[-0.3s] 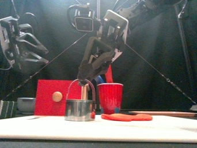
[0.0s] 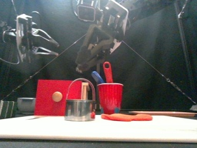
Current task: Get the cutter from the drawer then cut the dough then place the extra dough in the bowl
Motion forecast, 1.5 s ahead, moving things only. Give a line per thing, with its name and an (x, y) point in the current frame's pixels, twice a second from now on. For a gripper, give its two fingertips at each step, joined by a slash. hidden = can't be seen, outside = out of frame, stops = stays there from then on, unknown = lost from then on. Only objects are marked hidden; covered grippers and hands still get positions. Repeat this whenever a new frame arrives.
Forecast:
left gripper: (59, 45)/(58, 55) (67, 64)/(64, 68) (71, 72)/(66, 76) (73, 77)/(66, 80)
right gripper: (77, 70)/(81, 72) (54, 74)/(58, 76) (52, 87)/(55, 89) (50, 95)/(53, 96)

